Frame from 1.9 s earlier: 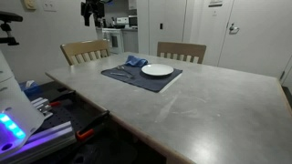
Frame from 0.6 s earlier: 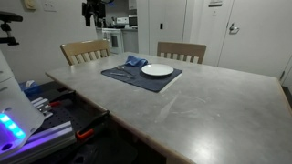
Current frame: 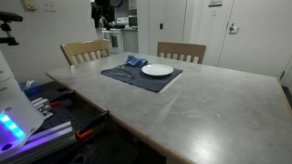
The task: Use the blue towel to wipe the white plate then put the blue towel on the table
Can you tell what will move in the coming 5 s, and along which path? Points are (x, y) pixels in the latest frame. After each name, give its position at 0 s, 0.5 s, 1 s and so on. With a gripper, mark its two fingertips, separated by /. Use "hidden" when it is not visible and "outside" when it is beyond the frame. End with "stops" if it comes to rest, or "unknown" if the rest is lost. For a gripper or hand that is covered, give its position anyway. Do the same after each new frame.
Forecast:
gripper: (109, 30)/(98, 28) (119, 38)/(109, 36) (121, 39)/(111, 38) (123, 40)/(113, 38) (131, 42)/(119, 42) (135, 43)/(122, 44) (139, 43)/(126, 45) (141, 48)/(129, 51) (141, 53)/(130, 55) (141, 57)/(129, 59) (140, 57)/(129, 59)

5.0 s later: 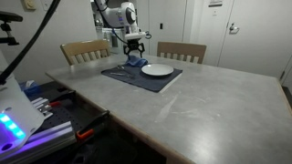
blue towel: (136, 61) (136, 61) (141, 60) (146, 58) (153, 56) (158, 57) (157, 61) (156, 64) (155, 65) (154, 66) (154, 68)
gripper: (140, 57)/(129, 59) (138, 59)/(133, 60) (136, 60)/(135, 60) (140, 54)/(139, 55) (152, 52)/(151, 52) (158, 53)/(157, 53) (157, 57)/(156, 57) (155, 61)/(154, 61) (155, 61)/(154, 62) stops

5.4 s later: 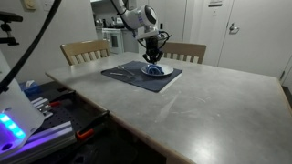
blue towel: (155, 70) (157, 71) (158, 71) (159, 71) (162, 70) (162, 69) (162, 69) (160, 68) (153, 69) (148, 69) (152, 70)
gripper: (154, 69)/(153, 69) (157, 72)/(156, 73) (158, 72)/(157, 73) (159, 72)/(158, 72) (162, 71)/(160, 71) (162, 70)/(161, 70) (161, 69)/(160, 69) (159, 69)/(158, 68) (153, 70)/(152, 69) (148, 72)/(147, 71) (153, 73)/(152, 73)

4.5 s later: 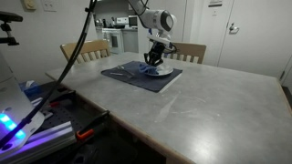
blue towel: (148, 69) (152, 70) (158, 70) (160, 70) (162, 69) (161, 68) (156, 68) (155, 69) (159, 69) (163, 69) (163, 66)
gripper: (148, 72)/(147, 71) (152, 73)/(151, 73) (158, 72)/(158, 72) (162, 71)/(161, 71) (162, 70)/(162, 70) (160, 69)/(160, 68) (156, 69)/(155, 68) (150, 71)/(149, 71) (157, 72)/(156, 72) (163, 70)/(162, 70) (162, 66)/(162, 66)

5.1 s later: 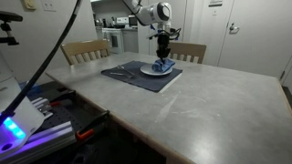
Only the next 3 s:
blue towel: (163, 66) (153, 59) (144, 52) (136, 56) (132, 62) stops
gripper: (163, 64)/(162, 64) (158, 54)/(157, 54) (144, 48)/(143, 48) (135, 53)/(134, 53) (132, 61)/(131, 61) (133, 62)/(131, 63) (140, 56)/(131, 57)

